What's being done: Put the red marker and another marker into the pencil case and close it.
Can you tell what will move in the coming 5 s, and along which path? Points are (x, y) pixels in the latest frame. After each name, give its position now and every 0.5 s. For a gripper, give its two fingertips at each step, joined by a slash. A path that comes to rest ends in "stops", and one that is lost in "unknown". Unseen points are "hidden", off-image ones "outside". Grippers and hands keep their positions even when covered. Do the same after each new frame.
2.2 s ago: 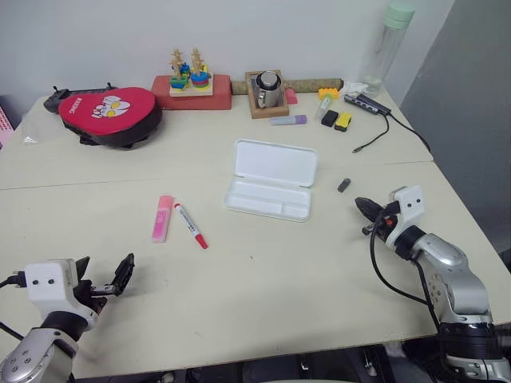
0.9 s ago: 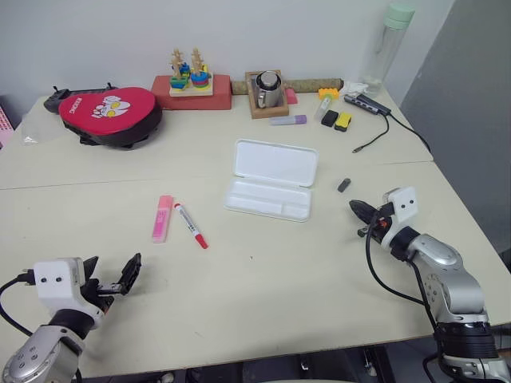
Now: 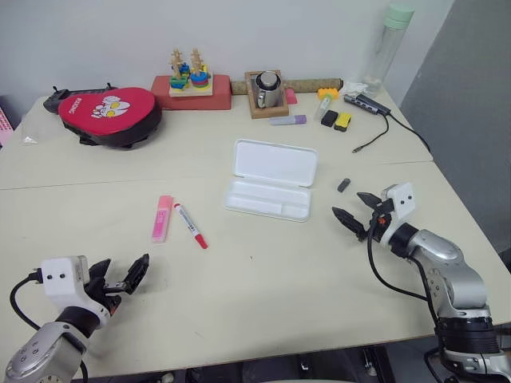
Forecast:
white hinged pencil case: (271, 180) (271, 180) (271, 180) (270, 181) (269, 184) (268, 193) (261, 216) (257, 227) stops
left gripper: (110, 259)/(148, 255) (124, 249)/(161, 256) (132, 249)/(169, 261) (136, 250)/(172, 263) (138, 250)/(174, 263) (141, 248)/(176, 261) (139, 241)/(174, 256) (140, 234)/(173, 251) (146, 228)/(178, 247) (161, 217)/(196, 231) (168, 217)/(204, 226)
right gripper: (332, 208)/(357, 193) (291, 223)/(303, 193) (286, 237)/(290, 204) (289, 243)/(290, 213) (289, 236)/(290, 218) (292, 235)/(293, 227) (291, 257)/(291, 250) (289, 271)/(287, 257) (299, 261)/(293, 238) (298, 246)/(293, 221) (295, 242)/(291, 218)

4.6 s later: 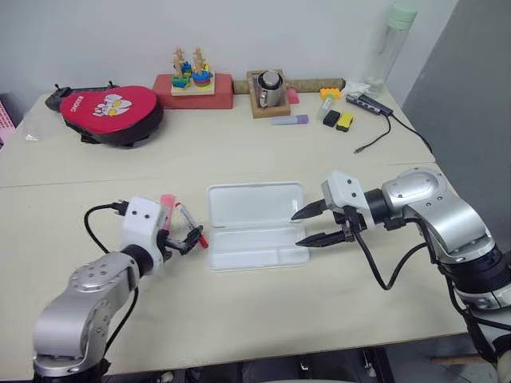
red and white marker: (191, 226) (191, 226) (193, 225) (194, 225) (195, 225) (190, 226) (182, 224) (190, 224) (227, 228) (250, 234) (253, 236)
left gripper: (165, 215)/(201, 226) (169, 217)/(205, 226) (175, 215)/(211, 224) (175, 216)/(211, 225) (177, 216)/(208, 224) (182, 218)/(198, 222) (179, 218)/(189, 221) (191, 219)/(199, 225) (232, 223)/(237, 232) (258, 224)/(261, 240) (226, 202)/(240, 230)
right gripper: (295, 243)/(291, 219) (295, 242)/(291, 218) (294, 240)/(291, 216) (294, 240)/(291, 215) (294, 239)/(291, 214) (295, 238)/(292, 213) (297, 238)/(294, 213) (302, 238)/(298, 214) (309, 239)/(305, 215) (313, 240)/(309, 216) (313, 239)/(310, 215)

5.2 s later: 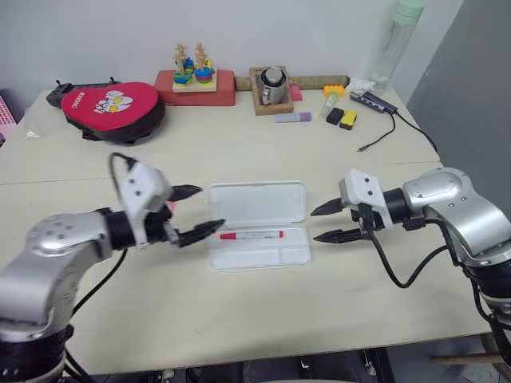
pink highlighter: (162, 219) (162, 219) (162, 219) (161, 217) (160, 215) (161, 215) (208, 236) (239, 251) (245, 251) (248, 258) (248, 258)
left gripper: (202, 188)/(224, 221) (137, 202)/(175, 211) (144, 206)/(180, 213) (151, 209)/(178, 214) (157, 211)/(170, 216) (157, 211)/(171, 221) (208, 228)/(215, 243) (242, 241)/(244, 259) (250, 242)/(253, 259) (248, 222)/(253, 260) (235, 210)/(245, 249)

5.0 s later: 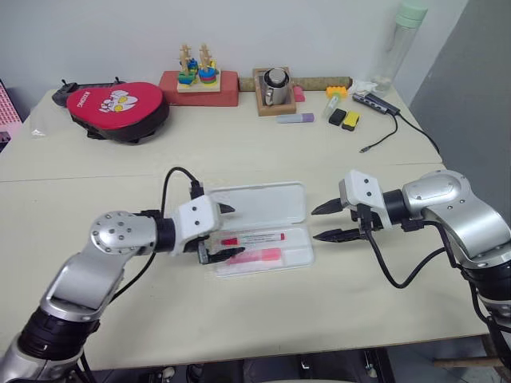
small dark grey eraser: hidden hidden hidden hidden (343, 185) (346, 184) (348, 182) (351, 181) (353, 183) (330, 202) (295, 247)
left gripper: (235, 210)/(245, 249) (223, 187)/(243, 220) (217, 178)/(238, 213) (219, 172)/(238, 209) (220, 167)/(239, 207) (220, 170)/(239, 209) (221, 172)/(240, 211) (221, 175)/(240, 212) (221, 175)/(240, 212) (219, 196)/(235, 236) (218, 195)/(232, 234)
right gripper: (313, 237)/(311, 213) (318, 214)/(321, 193) (323, 200)/(329, 182) (327, 193)/(336, 177) (330, 186)/(341, 174) (335, 186)/(345, 176) (341, 185)/(348, 177) (347, 185)/(352, 179) (351, 185)/(355, 180) (328, 207)/(331, 199) (294, 250)/(295, 240)

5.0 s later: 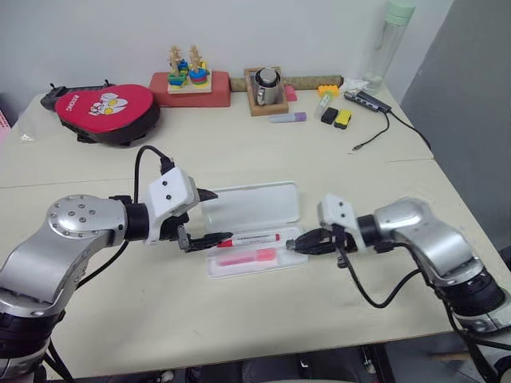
white hinged pencil case: (257, 230) (257, 230) (257, 230) (257, 230) (257, 230) (257, 230) (252, 237) (252, 244) (253, 255) stops
small dark grey eraser: (295, 247) (294, 251) (294, 252) (293, 253) (293, 255) (293, 255) (291, 259) (291, 262) (291, 264) hidden hidden
left gripper: (218, 195)/(232, 234) (219, 192)/(234, 230) (207, 186)/(224, 222) (195, 180)/(215, 215) (183, 177)/(204, 211) (181, 185)/(203, 219) (182, 187)/(203, 220) (183, 185)/(205, 219) (184, 193)/(205, 226) (184, 192)/(205, 226) (183, 196)/(202, 230)
right gripper: (294, 250)/(295, 240) (291, 254)/(293, 243) (302, 231)/(304, 219) (312, 208)/(315, 194) (317, 185)/(319, 172) (299, 187)/(298, 183) (288, 190)/(288, 188) (287, 207)/(287, 205) (283, 235)/(283, 232) (279, 255)/(279, 251) (271, 256)/(272, 253)

